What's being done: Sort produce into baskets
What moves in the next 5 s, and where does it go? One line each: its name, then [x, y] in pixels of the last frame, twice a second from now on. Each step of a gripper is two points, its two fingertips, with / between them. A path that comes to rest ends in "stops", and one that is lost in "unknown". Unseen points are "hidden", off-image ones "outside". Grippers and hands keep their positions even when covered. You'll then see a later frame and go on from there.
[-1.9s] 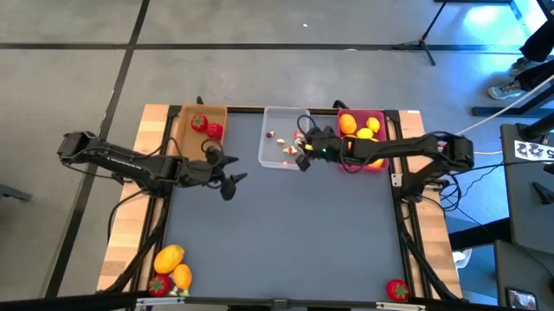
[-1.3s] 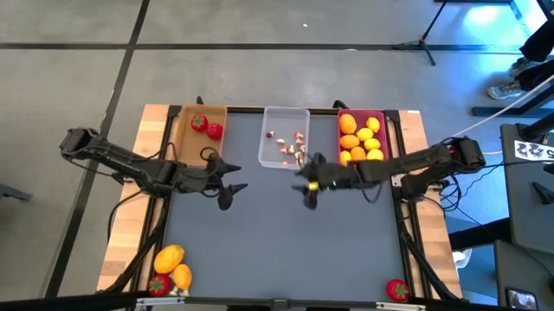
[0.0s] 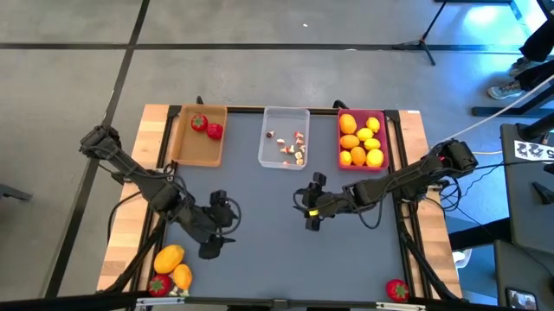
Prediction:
robot's left gripper: [238, 219]/[235, 240] [224, 210]/[225, 231] [208, 229]/[211, 252] [180, 237]/[192, 255] [168, 246]/[181, 265] [168, 243]/[178, 260] [171, 246]/[176, 257] [174, 243]/[177, 251] [186, 227]/[194, 244] [178, 239]/[186, 258] [164, 245]/[172, 264]

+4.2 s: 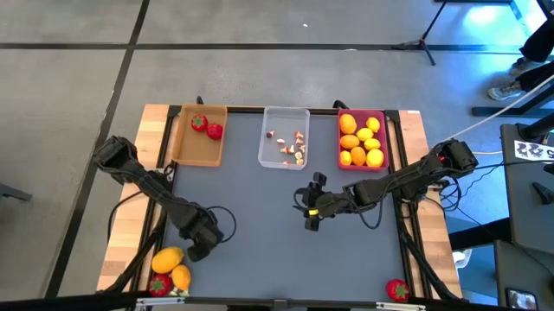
large yellow lemon: [167, 260] [167, 261] [166, 261] [166, 260] [172, 254] [204, 216] [233, 195] [255, 188] [270, 194] [273, 196] [280, 185]
robot's left gripper: [186, 230]/[193, 249] [170, 243]/[178, 263] [165, 249]/[172, 268] [166, 248]/[173, 266] [173, 245]/[179, 260] [202, 214]/[208, 228] [231, 188]/[235, 203] [255, 178]/[257, 196] [272, 186]/[272, 205] stops
robot's right gripper: [293, 206]/[296, 193] [293, 206]/[296, 193] [293, 206]/[296, 193] [294, 206]/[296, 193] [294, 206]/[297, 193] [298, 203]/[300, 190] [290, 195]/[294, 183] [278, 202]/[284, 185] [273, 207]/[276, 185] [272, 208]/[274, 191] [273, 208]/[274, 190]

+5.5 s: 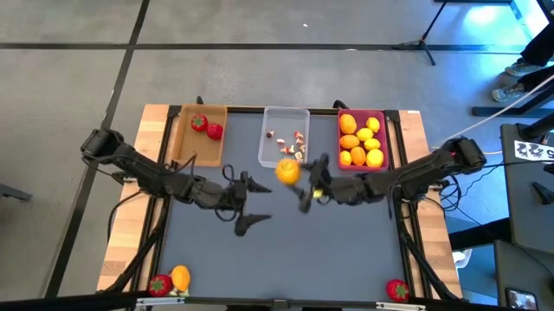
large yellow lemon: [287, 171] [324, 143] [357, 122] [365, 124] stops
robot's left gripper: [272, 191]/[272, 215] [268, 191]/[270, 213] [268, 188]/[271, 210] [268, 188]/[271, 210] [268, 188]/[270, 210] [267, 188]/[270, 210] [267, 188]/[270, 210] [256, 196]/[257, 219] [231, 220]/[232, 241] [239, 225]/[237, 248] [212, 249]/[209, 271]
robot's right gripper: [283, 185]/[291, 169] [318, 151]/[330, 139] [348, 131]/[363, 124] [359, 126]/[374, 122] [359, 126]/[374, 123] [357, 127]/[377, 122] [352, 122]/[370, 115] [326, 151]/[340, 138] [303, 174]/[314, 157] stops

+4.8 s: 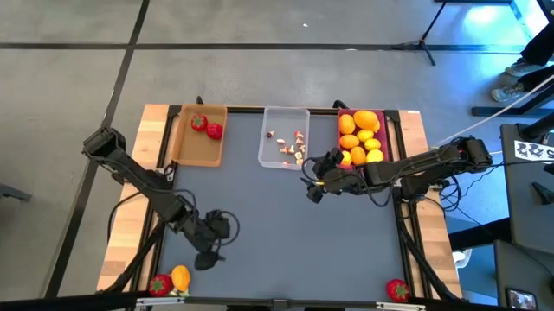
small orange lemon: [180, 277] [180, 277] [182, 277] hidden hidden hidden hidden [265, 179] [273, 175] [281, 172] [331, 155]
robot's left gripper: [228, 238]/[225, 260] [194, 256]/[192, 278] [185, 267]/[180, 291] [187, 263]/[184, 281] [202, 243]/[202, 256] [228, 200]/[231, 213] [253, 173]/[257, 187] [272, 171]/[276, 184] [276, 170]/[281, 183] [259, 174]/[264, 193] [238, 180]/[246, 197]
robot's right gripper: [301, 178]/[311, 160] [301, 178]/[311, 159] [301, 171]/[312, 153] [301, 171]/[312, 153] [301, 172]/[312, 154] [300, 178]/[309, 159] [285, 189]/[289, 168] [269, 196]/[271, 173] [268, 189]/[269, 176] [277, 180]/[280, 168] [323, 163]/[329, 154]

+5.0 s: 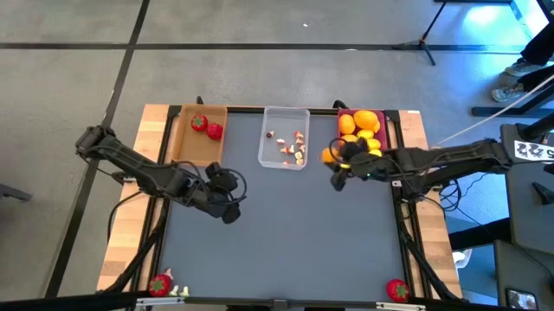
small orange lemon: [331, 155] [353, 149] [357, 152] stops
robot's right gripper: [323, 163]/[329, 154] [347, 154]/[356, 148] [347, 154]/[357, 148] [345, 157]/[359, 146] [343, 195]/[353, 181] [352, 223]/[361, 206] [370, 246]/[383, 227] [368, 270]/[382, 253] [379, 285]/[395, 266] [392, 299]/[408, 281] [389, 297]/[404, 281]

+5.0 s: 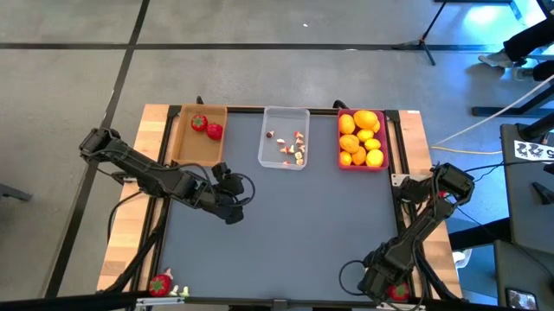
red tomato: [397, 290] [393, 286] [345, 229] [303, 204] [286, 202] [280, 202] [280, 203] [272, 201] [242, 177] [213, 153] [202, 143]
robot's left gripper: [243, 180]/[249, 198] [246, 180]/[251, 198] [257, 183]/[261, 202] [273, 187]/[274, 207] [277, 188]/[277, 208] [280, 191]/[279, 211] [280, 195]/[279, 211] [274, 195]/[275, 212] [242, 175]/[248, 190] [204, 147]/[216, 155] [199, 142]/[212, 149]
robot's right gripper: [389, 297]/[404, 281] [385, 291]/[394, 280] [342, 242]/[350, 231] [300, 211]/[305, 198] [284, 209]/[286, 195] [277, 209]/[279, 194] [276, 210]/[279, 192] [296, 207]/[298, 186] [301, 203]/[308, 184] [299, 210]/[306, 192] [299, 211]/[306, 192]

